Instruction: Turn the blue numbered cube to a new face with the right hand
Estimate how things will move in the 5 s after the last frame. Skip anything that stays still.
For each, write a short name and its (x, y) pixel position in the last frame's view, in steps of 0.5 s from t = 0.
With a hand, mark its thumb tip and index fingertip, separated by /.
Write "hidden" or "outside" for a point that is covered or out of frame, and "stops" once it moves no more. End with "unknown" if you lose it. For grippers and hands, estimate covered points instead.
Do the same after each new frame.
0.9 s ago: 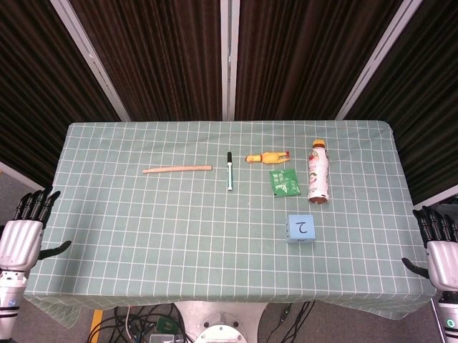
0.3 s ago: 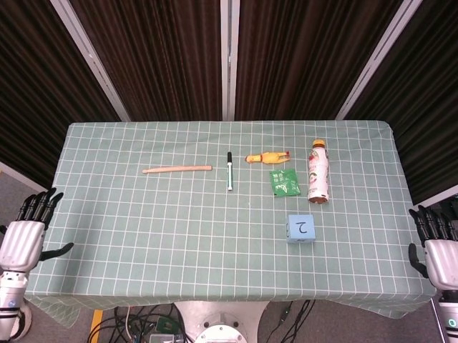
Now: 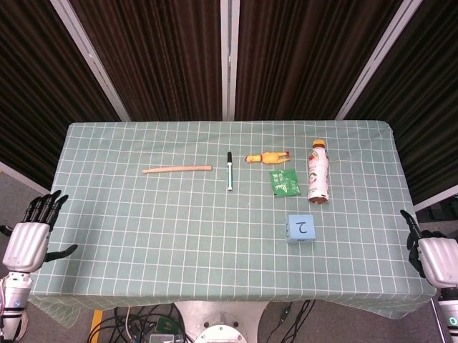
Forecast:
blue numbered cube: (301, 229) (301, 229) (301, 229) (291, 225) (279, 227) (281, 225) (284, 221) (284, 220) (284, 219) (286, 223) (287, 232)
left robot hand: (77, 246)/(67, 196) (74, 247)/(64, 197) (70, 247)/(61, 197) (68, 246)/(58, 197) (62, 247)/(49, 197) (59, 247)/(47, 197) (61, 247)/(49, 197) (58, 248)/(44, 198) stops
right robot hand: (411, 235)/(401, 211) (371, 241)/(353, 222) (336, 238)/(318, 222) (318, 228)/(300, 212) (299, 227)/(279, 212) (298, 224)/(280, 210) (301, 218)/(284, 205) (296, 216)/(279, 202) (295, 215)/(279, 202) (291, 217)/(275, 206) (287, 226)/(273, 220)

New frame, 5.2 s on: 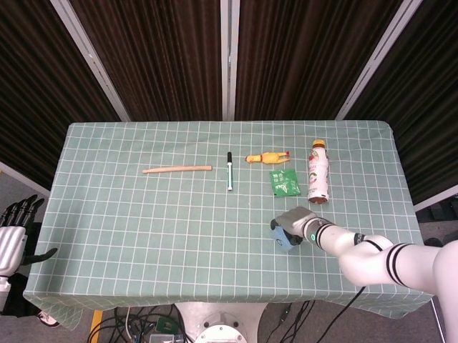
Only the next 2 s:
blue numbered cube: (287, 236) (294, 242) (303, 243) stops
left robot hand: (57, 249)/(44, 199) (58, 249)/(45, 199) (59, 249)/(47, 199) (61, 249)/(49, 199) (71, 249)/(60, 199)
right robot hand: (286, 232)/(273, 228) (294, 244)/(282, 243) (302, 247)/(291, 245) (319, 244)/(301, 228) (400, 249)/(388, 218)

